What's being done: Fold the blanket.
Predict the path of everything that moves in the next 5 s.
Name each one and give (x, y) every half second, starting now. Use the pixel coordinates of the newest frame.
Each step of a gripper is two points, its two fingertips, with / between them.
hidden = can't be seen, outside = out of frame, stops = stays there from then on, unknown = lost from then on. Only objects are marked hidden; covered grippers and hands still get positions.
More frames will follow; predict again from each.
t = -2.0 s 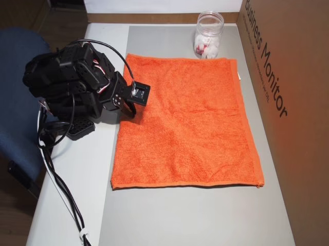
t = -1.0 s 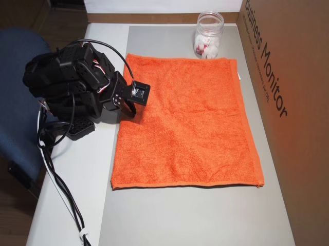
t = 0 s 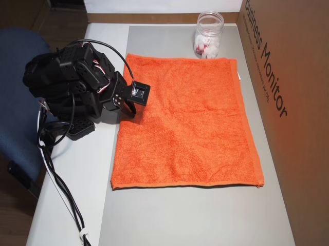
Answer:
black robot gripper: (133, 117)/(136, 113) (133, 117)/(136, 113) (134, 114)/(137, 110) (137, 106)/(139, 103) (139, 95)/(140, 91) (140, 69)/(141, 66) (142, 50)/(142, 47) (137, 40)/(136, 37) (130, 35)/(128, 33) (127, 40)/(120, 39) (130, 47)/(117, 47)

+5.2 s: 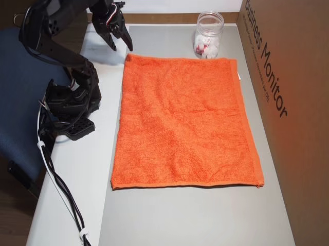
orange towel: (185, 124) (185, 124) (185, 124) (185, 124) (185, 124) (185, 124) (185, 124) (185, 124) (182, 122) (180, 120) (179, 119)
black robot gripper: (132, 50)/(116, 51) (132, 48)/(116, 49) (133, 50)/(118, 51) (136, 53)/(120, 52) (133, 61)/(119, 57) (133, 67)/(118, 63) (135, 67)/(121, 64) (137, 65)/(124, 62) (134, 64)/(127, 61) (131, 64)/(128, 61) (134, 58)/(131, 55)

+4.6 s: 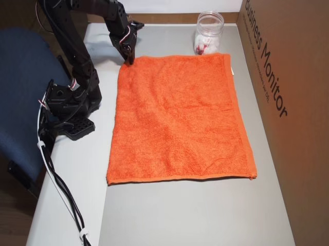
orange towel: (179, 120) (179, 119) (179, 117) (179, 114) (178, 113) (180, 116) (183, 119) (187, 124) (191, 130) (194, 134) (195, 137)
black robot gripper: (131, 64)/(128, 61) (135, 56)/(132, 53) (141, 52)/(139, 49) (148, 47)/(146, 44) (155, 46)/(153, 43) (165, 52)/(164, 48) (181, 49)/(180, 45) (200, 57)/(200, 52) (218, 73)/(219, 67) (230, 91)/(230, 84) (236, 121)/(235, 112)

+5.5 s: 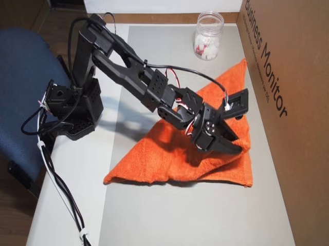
black robot gripper: (242, 151)/(240, 140) (241, 159)/(238, 148) (240, 165)/(240, 151) (242, 166)/(243, 149) (232, 160)/(235, 143) (214, 152)/(220, 133) (190, 149)/(197, 132) (160, 150)/(168, 136) (135, 157)/(144, 147) (126, 156)/(136, 151) (117, 154)/(127, 154)

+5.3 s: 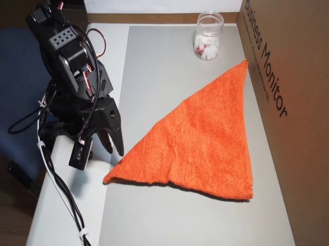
orange towel: (198, 145) (198, 145) (198, 145) (198, 145) (198, 145) (198, 145) (199, 144) (200, 144) (202, 143) (205, 141) (210, 138)
black robot gripper: (111, 153)/(122, 156) (111, 161)/(122, 166) (112, 169)/(121, 175) (112, 170)/(121, 177) (113, 171)/(120, 178) (114, 171)/(120, 178) (116, 169)/(122, 176) (119, 167)/(126, 173) (126, 159)/(134, 163) (138, 145)/(147, 147) (150, 125)/(159, 124)

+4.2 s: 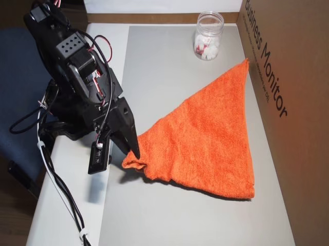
orange towel: (203, 142) (207, 140) (212, 137) (215, 134) (220, 128) (220, 123) (222, 117) (225, 107) (226, 106) (227, 108) (228, 109)
black robot gripper: (130, 155)/(139, 158) (143, 139)/(153, 139) (155, 116)/(164, 114) (164, 103)/(175, 97) (193, 80)/(204, 72) (209, 64)/(214, 51) (227, 54)/(230, 40) (243, 36)/(243, 23) (247, 35)/(246, 24) (249, 38)/(247, 30) (250, 41)/(248, 35)

